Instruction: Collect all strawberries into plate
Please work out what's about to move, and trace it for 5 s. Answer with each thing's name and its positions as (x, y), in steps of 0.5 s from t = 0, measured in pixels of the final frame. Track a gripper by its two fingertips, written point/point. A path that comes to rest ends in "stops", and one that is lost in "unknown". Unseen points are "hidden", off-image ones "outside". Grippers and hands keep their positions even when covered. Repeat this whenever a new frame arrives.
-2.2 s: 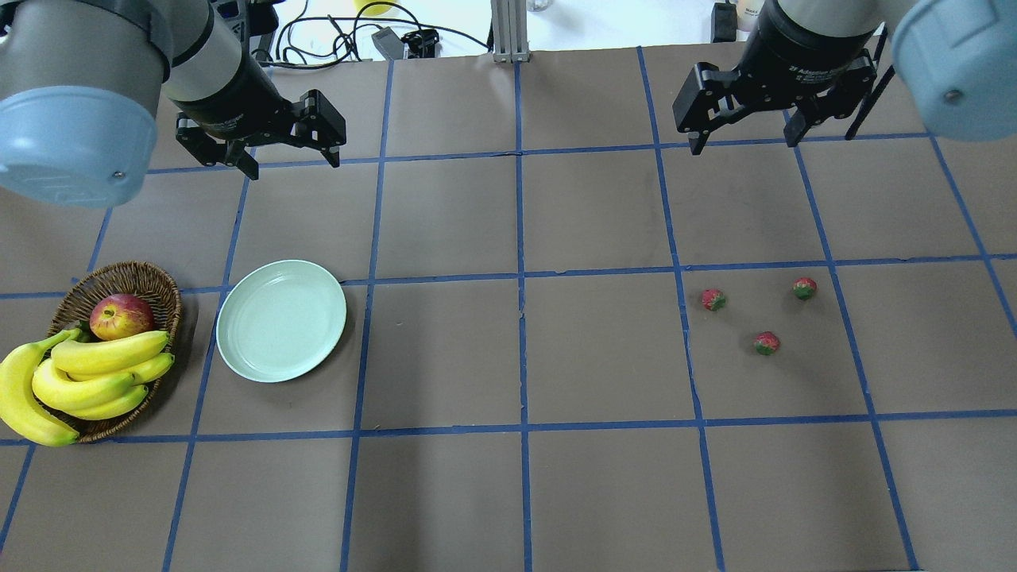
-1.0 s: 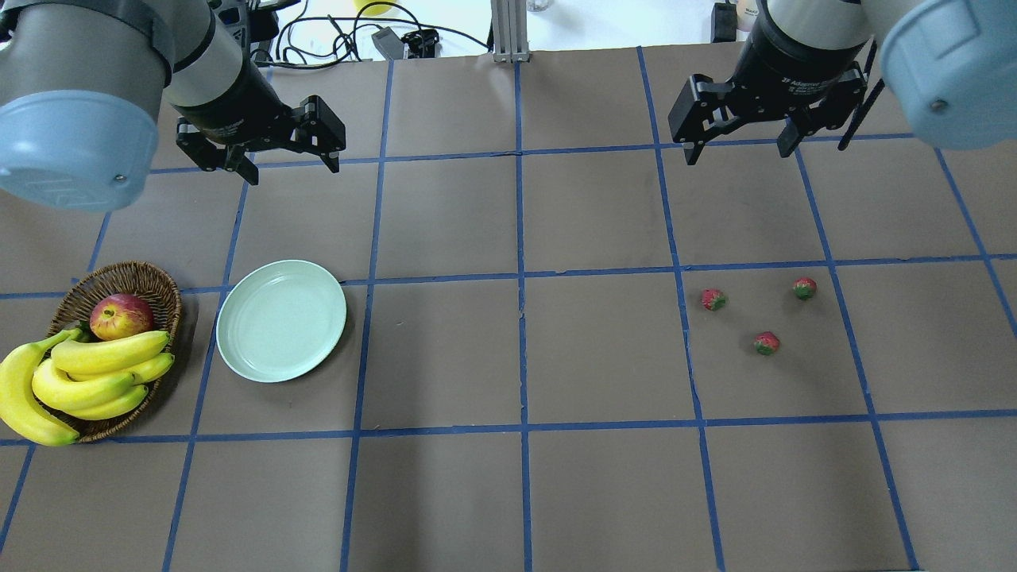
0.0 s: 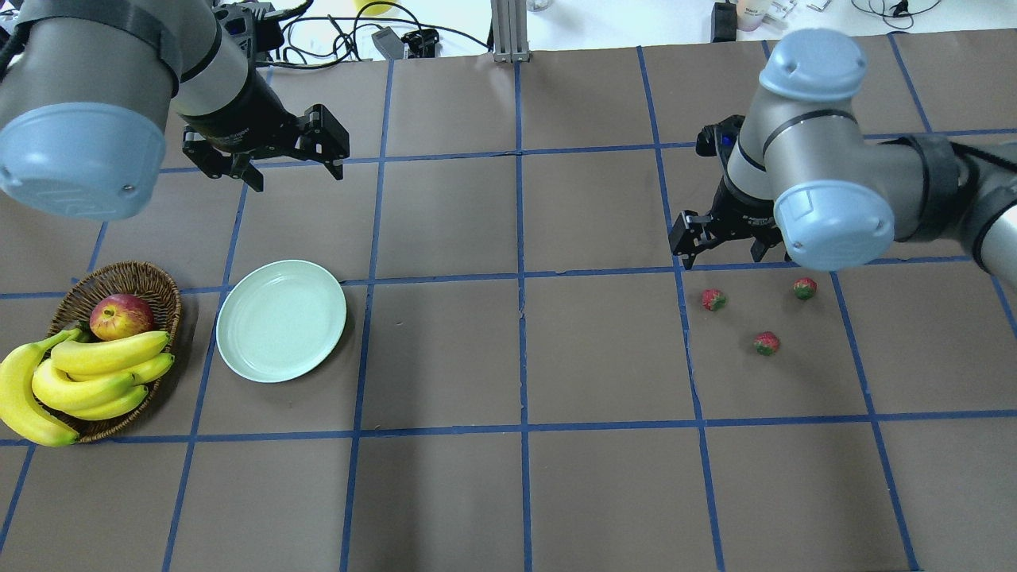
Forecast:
red strawberry: (712, 299) (712, 299) (711, 294) (711, 289) (674, 289) (594, 295) (516, 288) (497, 289) stops
robot's left gripper: (264, 185)/(337, 173) (262, 184)/(335, 172) (263, 188)/(336, 177) (265, 194)/(338, 183) (261, 193)/(334, 181) (257, 189)/(330, 177) (255, 190)/(328, 180) (239, 198)/(316, 191) (233, 189)/(314, 180) (251, 203)/(330, 195) (312, 215)/(384, 202)
robot's right gripper: (687, 261)/(751, 255) (690, 284)/(747, 280) (688, 304)/(739, 301) (702, 303)/(723, 302) (664, 289)/(684, 288) (580, 300)/(601, 303) (509, 294)/(529, 299) (485, 291)/(511, 298) (522, 275)/(566, 281) (637, 286)/(683, 289) (720, 307)/(766, 309)

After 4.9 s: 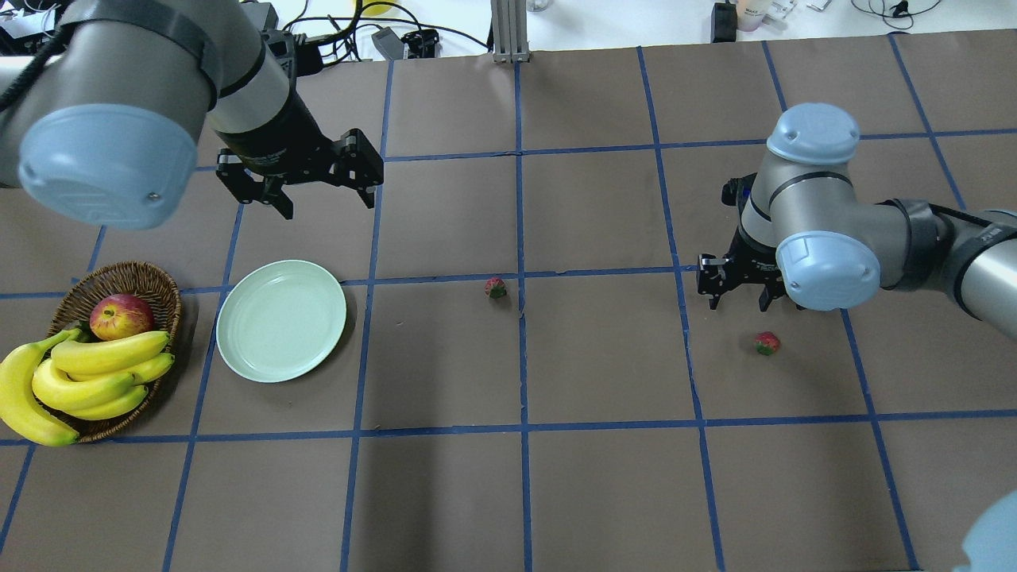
red strawberry: (496, 289) (496, 289) (496, 289) (496, 289) (496, 289) (476, 282) (421, 275) (359, 272) hidden (286, 357) (286, 357)
red strawberry: (766, 343) (766, 343) (759, 333) (751, 322) (709, 319) (618, 335) (548, 346) (504, 342) (463, 328) (454, 325) (453, 324)
robot's left gripper: (293, 212)/(368, 201) (386, 229)/(448, 207) (451, 265)/(507, 245) (463, 290)/(512, 271) (472, 296)/(510, 281) (480, 287)/(498, 281) (397, 277)/(417, 274) (318, 284)/(337, 283) (280, 300)/(299, 300) (265, 290)/(307, 289) (311, 281)/(367, 279)
robot's right gripper: (711, 302)/(757, 304) (743, 333)/(789, 338) (754, 342)/(779, 344) (747, 329)/(769, 331) (677, 317)/(699, 317) (595, 334)/(616, 338) (531, 350)/(552, 355) (473, 326)/(493, 332) (445, 319)/(469, 327) (475, 294)/(529, 305) (602, 251)/(663, 257)

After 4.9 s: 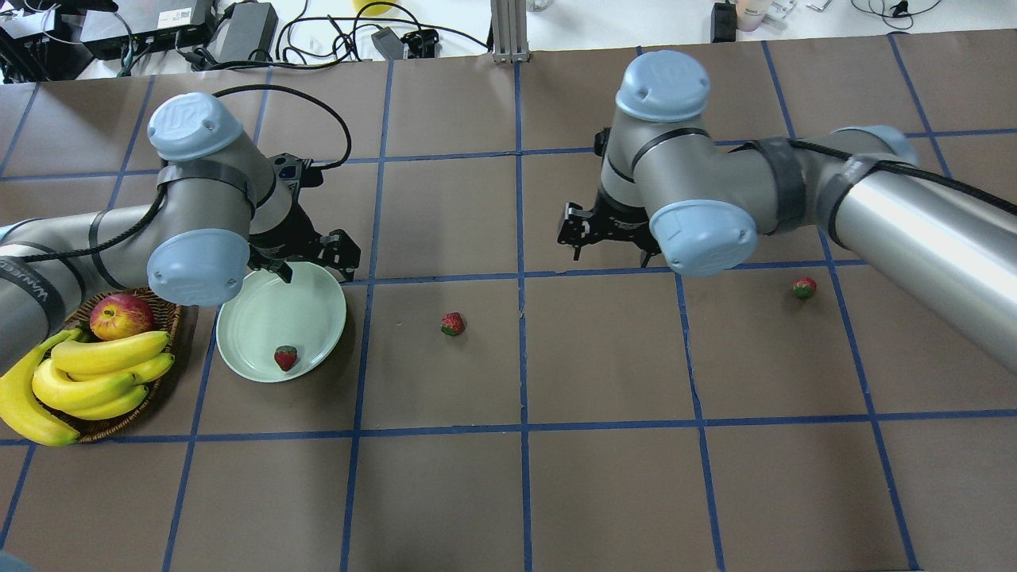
red strawberry: (453, 324) (453, 324) (453, 324) (453, 324) hidden hidden hidden (253, 362) (248, 335) stops
red strawberry: (804, 289) (804, 289) (804, 289) (804, 289) (806, 289) (796, 285) (734, 283) (615, 310) (499, 331) (460, 333) (458, 335)
robot's left gripper: (292, 278)/(348, 277) (394, 303)/(448, 308) (428, 325)/(478, 327) (443, 333)/(467, 333) (439, 303)/(457, 303) (332, 273)/(350, 271) (267, 302)/(286, 300) (244, 302)/(291, 298) (216, 266)/(277, 259) (226, 264)/(288, 256) (238, 270)/(300, 261)
robot's right gripper: (575, 256)/(636, 263) (699, 246)/(760, 247) (765, 256)/(824, 255) (768, 282)/(824, 278) (785, 291)/(827, 287) (792, 286)/(813, 285) (726, 280)/(748, 279) (605, 311)/(627, 313) (491, 330)/(512, 333) (447, 333)/(472, 337) (475, 300)/(532, 302)

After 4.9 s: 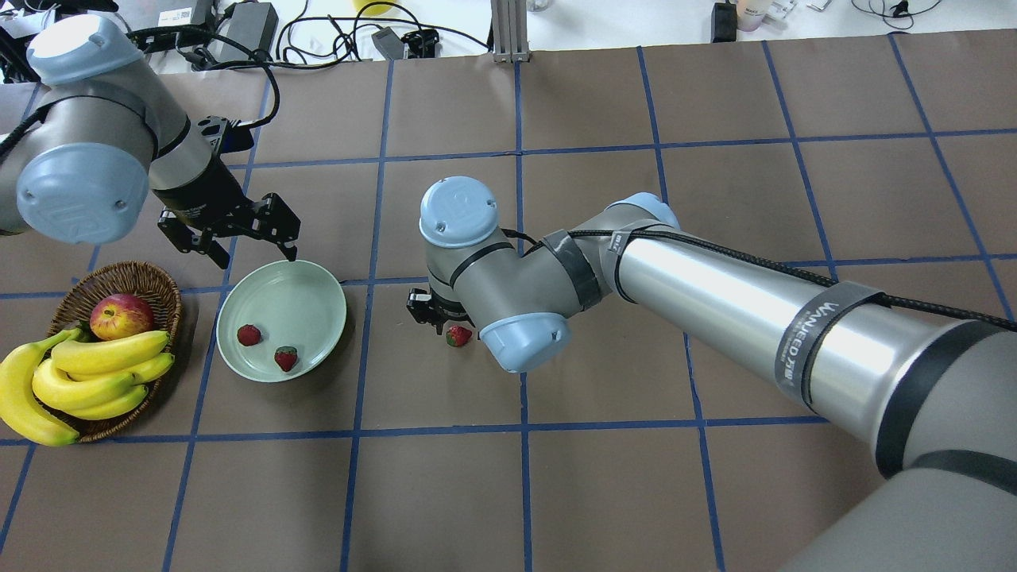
red strawberry: (458, 335) (461, 334) (461, 334) (461, 334) (461, 334) hidden hidden hidden hidden hidden (310, 327)
robot's left gripper: (234, 267)/(296, 259) (303, 296)/(365, 292) (383, 296)/(436, 315) (426, 314)/(469, 339) (435, 319)/(476, 347) (439, 323)/(477, 349) (451, 333)/(465, 343) (406, 283)/(422, 293) (294, 270)/(312, 274) (277, 311)/(299, 314) (251, 284)/(302, 291)
robot's right gripper: (458, 312)/(508, 316) (564, 241)/(635, 242) (599, 195)/(683, 193) (622, 155)/(708, 154) (647, 136)/(735, 137) (686, 144)/(779, 138) (709, 131)/(799, 132) (688, 141)/(776, 147) (713, 142)/(805, 146) (714, 135)/(805, 143) (693, 142)/(781, 146)

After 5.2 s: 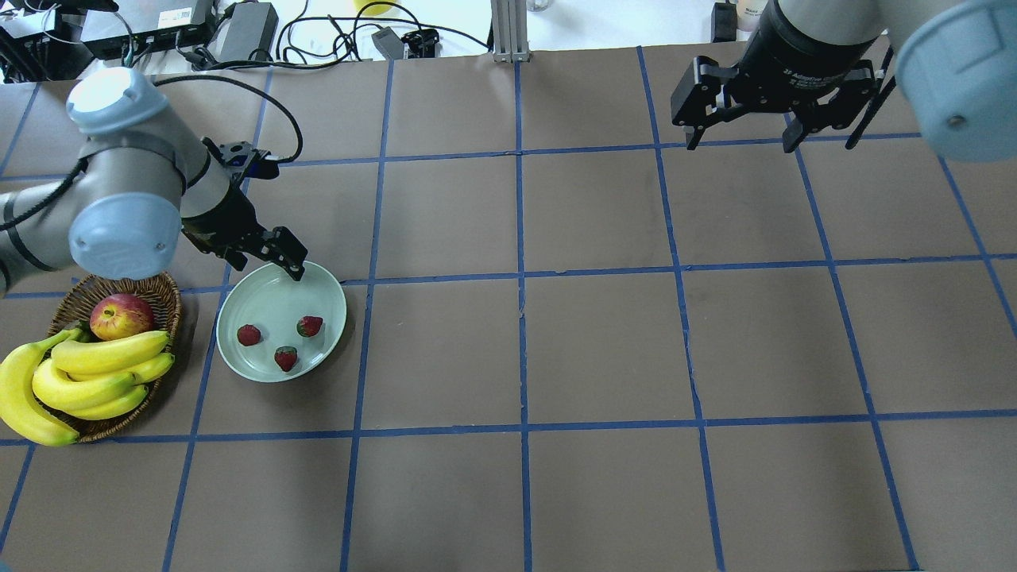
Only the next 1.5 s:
robot's left gripper: (242, 258)/(296, 266) (240, 189)/(308, 201) (238, 150)/(318, 161) (230, 145)/(312, 155)

